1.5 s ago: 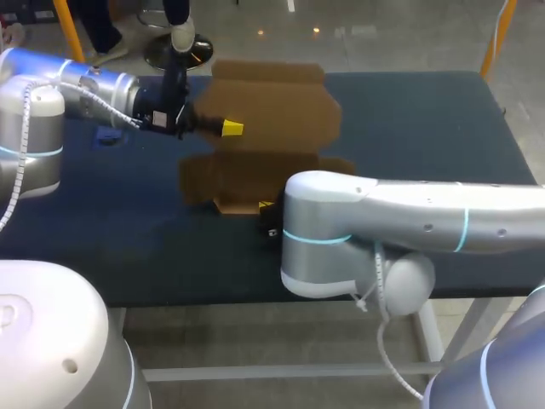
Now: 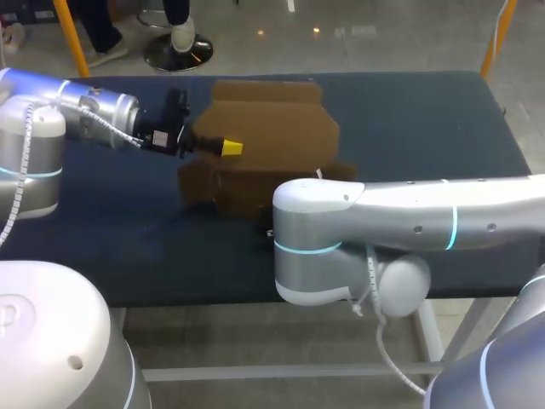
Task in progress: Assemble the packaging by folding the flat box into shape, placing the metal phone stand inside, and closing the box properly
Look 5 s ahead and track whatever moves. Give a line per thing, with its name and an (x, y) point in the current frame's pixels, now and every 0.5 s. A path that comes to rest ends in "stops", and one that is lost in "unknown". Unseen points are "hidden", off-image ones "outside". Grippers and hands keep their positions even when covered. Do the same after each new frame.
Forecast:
robot's right gripper: (266, 208) (266, 208) (266, 208) (266, 208) (266, 208) (261, 205) (262, 211) (281, 212) (306, 214) (324, 208) (341, 210)

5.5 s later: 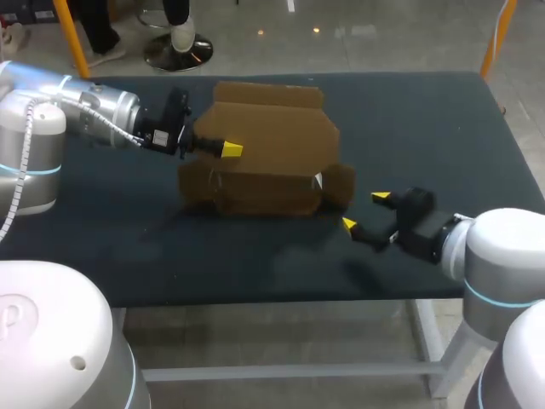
robot's right gripper: (365, 210) (384, 208) (375, 199) (365, 194) (358, 191) (351, 190) (347, 192) (343, 197) (339, 199) (332, 201) (330, 211)

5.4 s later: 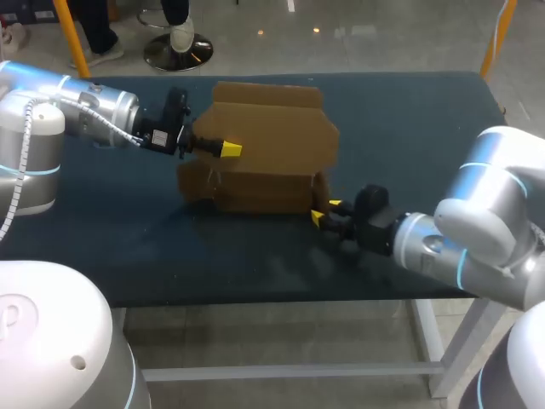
robot's right gripper: (325, 210) (315, 207) (308, 208) (314, 207) (329, 203) (329, 200) (333, 200) (333, 206) (346, 209) (354, 209) (346, 206)

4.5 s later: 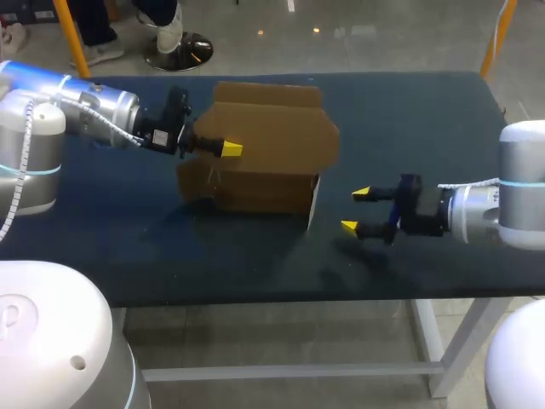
robot's right gripper: (354, 209) (346, 206) (334, 201) (325, 198) (318, 194) (315, 195) (313, 194) (312, 188) (310, 185) (309, 184) (307, 180)

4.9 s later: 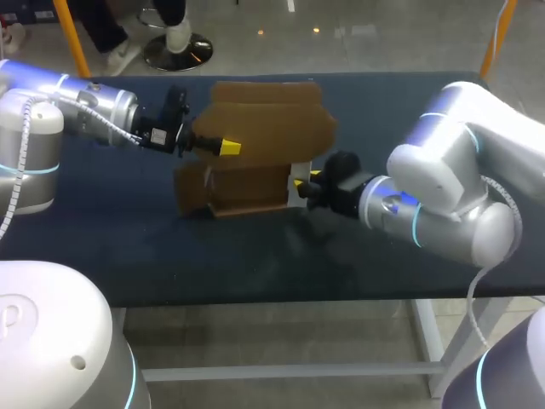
brown cardboard box: (258, 149) (257, 150) (256, 150) (255, 151) (255, 158) (255, 159) (256, 159) (258, 155) (266, 149) (276, 140) (286, 133)
robot's left gripper: (233, 147) (233, 147) (232, 147) (231, 149) (227, 149) (210, 157) (197, 162) (180, 163) (168, 163) (161, 162) (162, 156)
robot's right gripper: (307, 181) (305, 177) (304, 174) (303, 173) (305, 172) (310, 163) (311, 166) (314, 168) (315, 166) (317, 168) (323, 162)

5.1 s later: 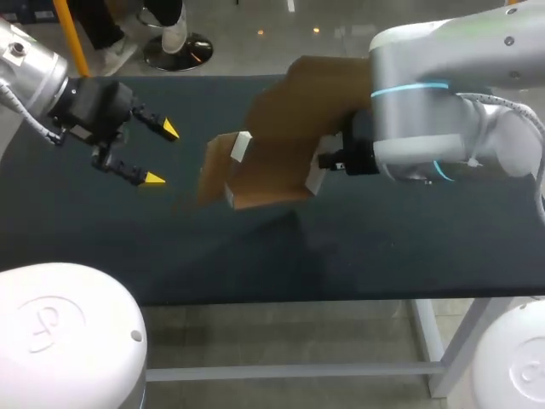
brown cardboard box: (288, 132) (291, 127) (289, 121) (281, 118) (272, 123) (264, 142) (268, 158) (270, 170) (272, 181) (272, 184) (272, 186)
robot's left gripper: (163, 156) (164, 156) (163, 157) (161, 157) (160, 157) (161, 159) (163, 160) (166, 164) (170, 164) (169, 169) (169, 169)
robot's right gripper: (323, 162) (323, 162) (326, 161) (323, 166) (320, 171) (324, 182) (329, 197) (337, 207) (335, 213) stops

